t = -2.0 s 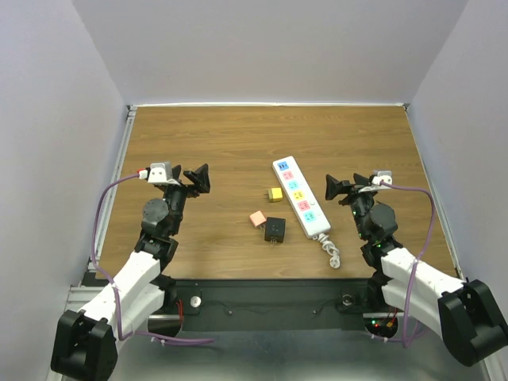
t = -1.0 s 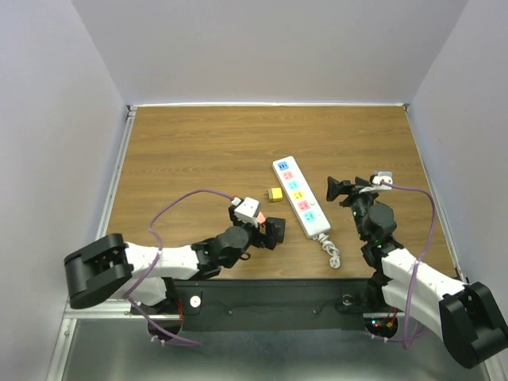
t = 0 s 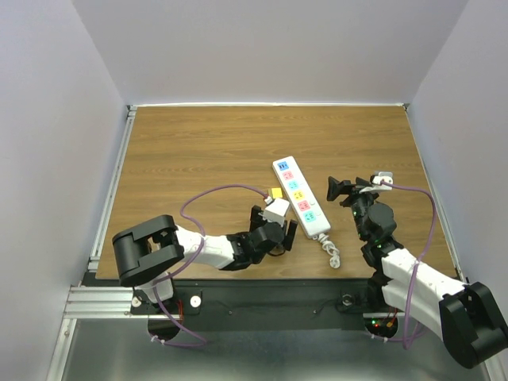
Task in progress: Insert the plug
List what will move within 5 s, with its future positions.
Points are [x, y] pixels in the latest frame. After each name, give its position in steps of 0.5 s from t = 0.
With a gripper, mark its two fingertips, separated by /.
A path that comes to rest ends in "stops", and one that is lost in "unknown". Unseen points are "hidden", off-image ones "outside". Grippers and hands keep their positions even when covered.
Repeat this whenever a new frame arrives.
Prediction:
black cube plug: hidden hidden [278, 217] [275, 215] [275, 216] [277, 214] [278, 212] [281, 205] [289, 196] [298, 188] [302, 185]
robot's left gripper: [269, 220]/[292, 230] [270, 219]/[287, 227] [274, 203]/[290, 216] [271, 201]/[287, 216] [274, 204]/[288, 220] [280, 203]/[294, 220] [278, 198]/[292, 215] [273, 193]/[294, 214] [249, 188]/[270, 205] [236, 153]/[259, 164] [240, 161]/[262, 171]
robot's right gripper: [330, 175]/[356, 176] [320, 178]/[344, 175] [293, 196]/[308, 182] [287, 212]/[293, 197] [287, 214]/[290, 198] [281, 213]/[284, 201] [279, 212]/[281, 201] [282, 208]/[286, 195] [289, 186]/[303, 179] [295, 177]/[312, 171] [298, 180]/[314, 175]

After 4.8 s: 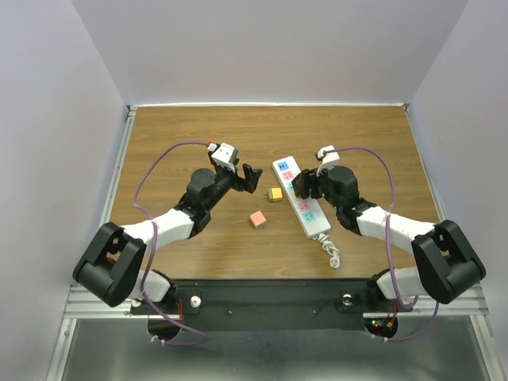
robot's left gripper: [239, 160]/[261, 170] [238, 164]/[260, 174] [237, 163]/[259, 173] [234, 166]/[256, 176] [231, 165]/[253, 175] [231, 165]/[253, 176] [233, 168]/[254, 178] stops

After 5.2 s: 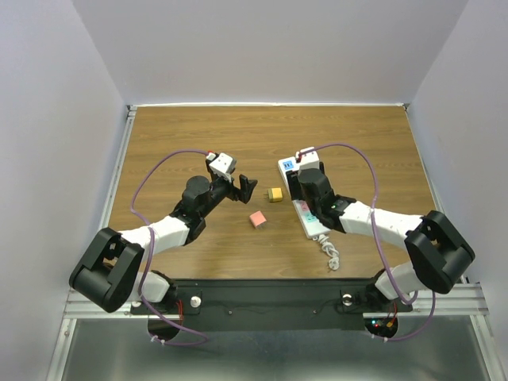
white power strip: [304, 197] [304, 197] [304, 197] [304, 197] [304, 200] [310, 206] [310, 206] [308, 206] [299, 204] [286, 202] [278, 198]
black cube plug: [298, 185] [297, 183] [298, 183] [299, 183] [302, 187] [311, 194] [309, 197] [303, 197] [297, 196] [284, 193] hidden
yellow plug: [275, 194] [275, 194] [275, 194] [275, 194] [275, 194] [275, 194] [275, 194] [275, 194] [274, 195] [267, 195] [260, 193]
robot's right gripper: [293, 182]/[311, 177] [291, 181]/[310, 176] [291, 182]/[310, 177] [292, 181]/[310, 177] [296, 184]/[314, 180] [304, 186]/[323, 183] [302, 192]/[320, 188] [297, 192]/[314, 187] [288, 191]/[306, 188] [277, 190]/[296, 188] [270, 187]/[288, 186]

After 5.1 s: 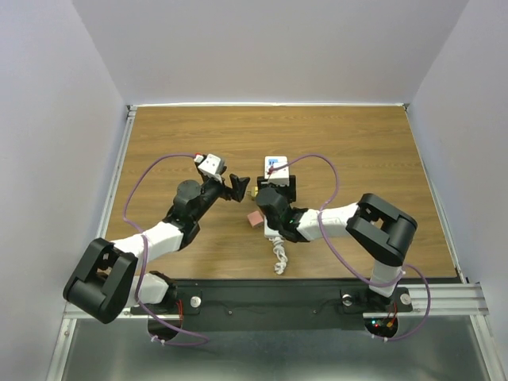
white power strip: [275, 197] [268, 194] [262, 192] [261, 192] [264, 189] [272, 185] [281, 190] stops
pink plug: [256, 219] [248, 220] [242, 219] [241, 219] [241, 219] [241, 219] hidden [241, 219] hidden [252, 225] [257, 231]
yellow plug: [258, 193] hidden hidden hidden hidden [244, 191] stops
robot's left gripper: [227, 167]/[249, 178] [219, 166]/[241, 175] [205, 167]/[228, 171] [206, 166]/[228, 170] [206, 166]/[228, 170] [223, 183]/[245, 189] [230, 206]/[252, 212] [231, 215]/[253, 219] [240, 214]/[252, 216] [249, 220]/[260, 226] [261, 225]/[271, 236]
robot's right gripper: [267, 186]/[285, 185] [257, 183]/[275, 181] [249, 186]/[267, 184] [249, 187]/[267, 186] [254, 180]/[271, 180] [263, 176]/[280, 176] [270, 199]/[295, 192] [278, 201]/[302, 193] [281, 205]/[305, 196] [267, 221]/[285, 208] [260, 226]/[274, 215]

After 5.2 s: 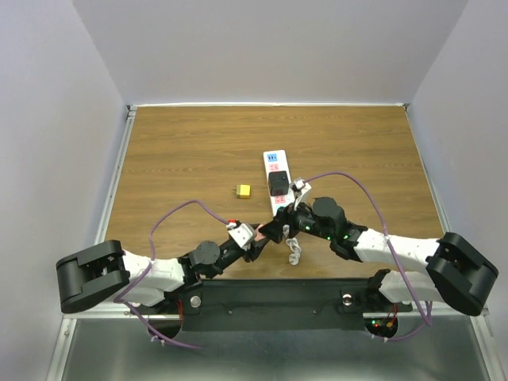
pink plug: [259, 233] [259, 232] [265, 225] [277, 214] [284, 204] [285, 206] [286, 208] [287, 209] hidden hidden hidden
robot's left gripper: [261, 225]/[271, 236] [260, 224]/[269, 235] [256, 217]/[272, 234] [250, 208]/[269, 227] [224, 159]/[247, 167] [219, 164]/[242, 170] [216, 164]/[239, 170] stops
robot's right gripper: [257, 230]/[270, 219] [256, 233]/[260, 229] [263, 228]/[266, 223] [285, 205]/[292, 201] [281, 196]/[289, 193] [285, 199]/[292, 196] stops

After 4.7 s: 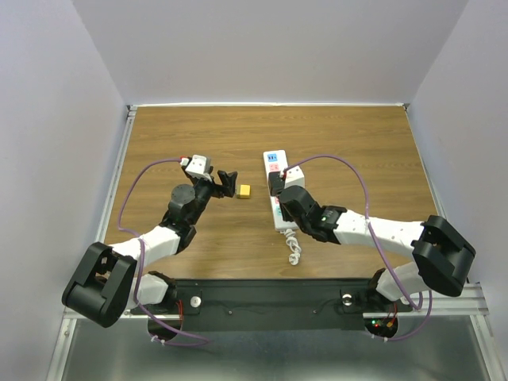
robot's right gripper: [283, 203]/[291, 201] [284, 202]/[292, 199] [283, 201]/[291, 198] [281, 199]/[290, 197] [280, 205]/[288, 203] [279, 205]/[287, 204] [277, 202]/[285, 202] [278, 212]/[296, 210] [275, 209]/[302, 204] [273, 223]/[299, 218] [292, 224]/[319, 224]

